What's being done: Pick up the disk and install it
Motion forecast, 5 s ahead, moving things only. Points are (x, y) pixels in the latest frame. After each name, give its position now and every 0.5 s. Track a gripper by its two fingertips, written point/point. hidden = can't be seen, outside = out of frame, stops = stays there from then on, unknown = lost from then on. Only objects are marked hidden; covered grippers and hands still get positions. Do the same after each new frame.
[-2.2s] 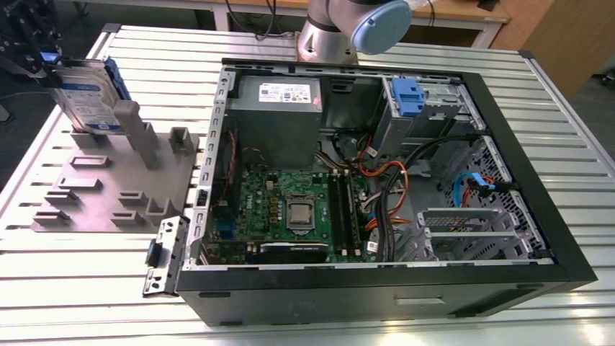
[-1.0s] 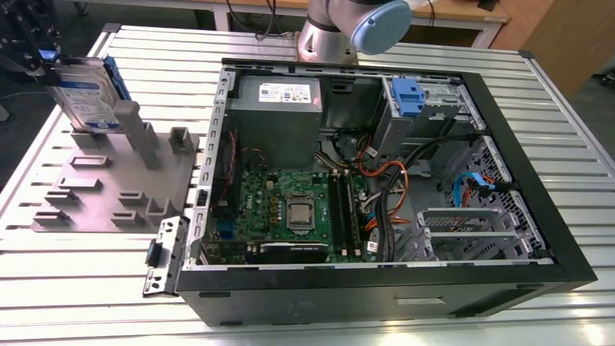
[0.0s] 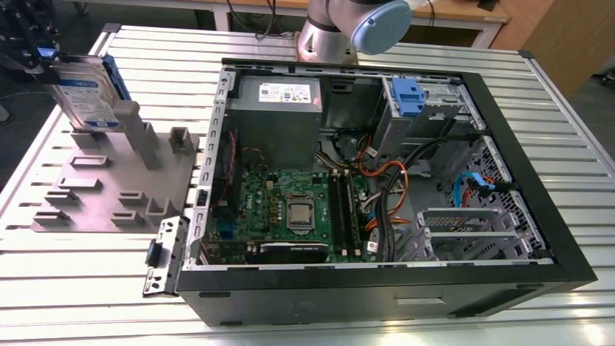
hard disk in blue caddy: (91, 93) (90, 92) (90, 91) (89, 89) (89, 88) (88, 87) (87, 86) (87, 85) (86, 83) stops
gripper: (63, 74)/(55, 86) (62, 73)/(54, 85) (61, 71)/(53, 83) (60, 70)/(52, 82) (60, 69)/(52, 81) (60, 69)/(51, 81) (59, 67)/(50, 79) (57, 65)/(49, 77) (56, 62)/(47, 74) (54, 60)/(45, 72) (53, 58)/(44, 70)

